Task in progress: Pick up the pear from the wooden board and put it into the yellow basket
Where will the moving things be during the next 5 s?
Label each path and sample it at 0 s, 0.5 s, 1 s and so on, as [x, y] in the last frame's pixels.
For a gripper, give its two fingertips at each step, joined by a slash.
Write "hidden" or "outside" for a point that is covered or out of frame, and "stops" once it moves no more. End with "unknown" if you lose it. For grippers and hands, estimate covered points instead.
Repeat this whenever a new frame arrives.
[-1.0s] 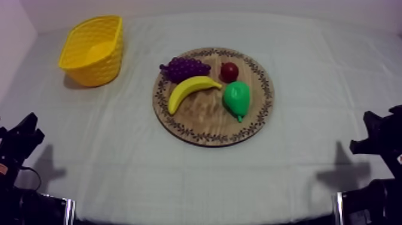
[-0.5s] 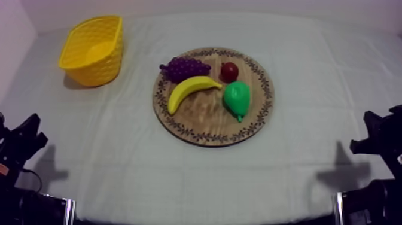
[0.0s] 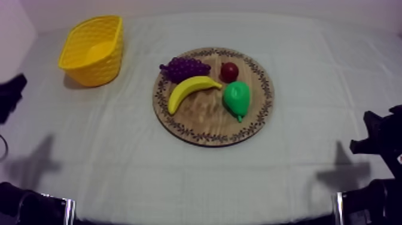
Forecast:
green pear: [237, 99] [237, 99] [237, 99] [237, 99] [237, 99] [237, 99] [237, 99] [237, 99] [237, 99] [236, 104] [203, 41]
robot's left gripper: [25, 82]/[25, 82] outside outside [231, 60]/[231, 60] [231, 79]/[237, 79] [204, 73]/[246, 71] [201, 79]/[245, 77] [209, 91]/[247, 95] [217, 92]/[249, 99] [219, 96]/[246, 105] [182, 40]/[213, 42]

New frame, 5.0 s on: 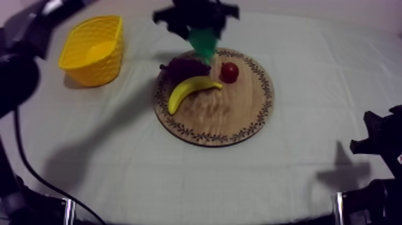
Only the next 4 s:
green pear: [203, 41] [152, 34] [101, 27] [94, 40] [92, 44] [95, 51] [100, 57] stops
robot's left gripper: [182, 40]/[213, 42] outside [79, 26]/[101, 20] [86, 48]/[108, 43] [83, 47]/[108, 40] [93, 41]/[94, 41] [63, 59]/[63, 59] [46, 100]/[46, 100] [38, 125]/[39, 125]

